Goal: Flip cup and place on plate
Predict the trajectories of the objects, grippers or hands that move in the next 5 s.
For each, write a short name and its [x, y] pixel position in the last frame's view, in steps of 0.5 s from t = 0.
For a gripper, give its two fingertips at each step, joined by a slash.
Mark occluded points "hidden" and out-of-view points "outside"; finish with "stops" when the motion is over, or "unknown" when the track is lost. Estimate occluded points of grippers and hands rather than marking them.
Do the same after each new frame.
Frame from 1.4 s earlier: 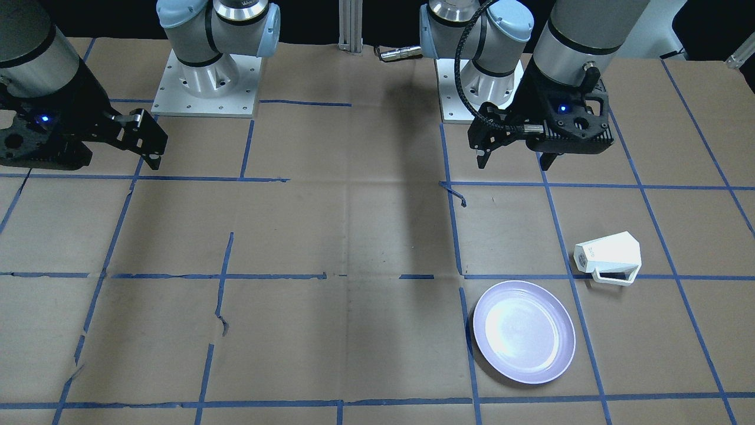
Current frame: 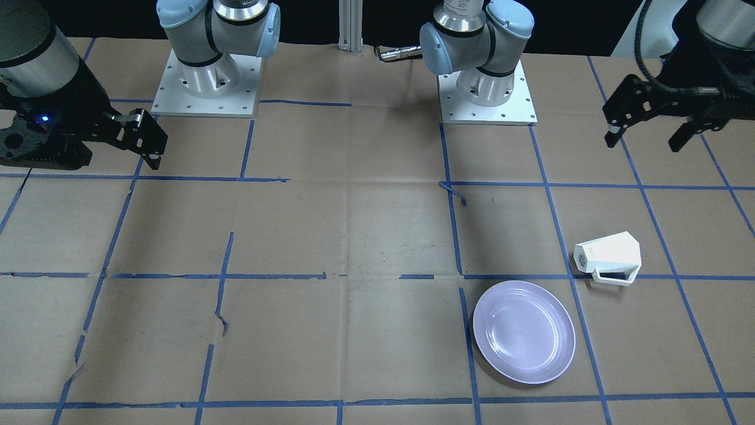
white faceted cup with handle: [609, 256] [609, 256] [609, 256] [609, 256] [609, 256] [609, 256] [612, 256] [620, 256] [623, 264] [621, 284] [585, 300]
robot's left gripper: [669, 148]/[610, 145] [749, 136]/[692, 129] outside/[713, 163] [720, 200]/[691, 191] [679, 231]/[660, 221] [651, 246]/[639, 234] [625, 246]/[617, 235] [621, 243]/[619, 240] [635, 249]/[635, 248] [619, 266]/[617, 265] [555, 289]/[553, 289]

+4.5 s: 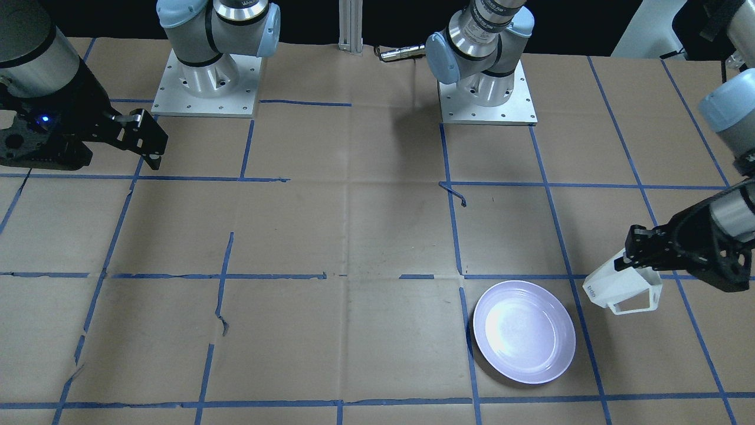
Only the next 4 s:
white faceted cup with handle: [621, 284] [585, 300] [549, 315] [529, 308] stops
robot's left gripper: [619, 266]/[617, 265] [555, 289]/[553, 289] [527, 298]/[525, 298] [514, 295]/[512, 294] [521, 297]/[501, 290] [540, 281]/[489, 272] [541, 213]/[485, 208] [542, 195]/[485, 190] [544, 193]/[486, 188]

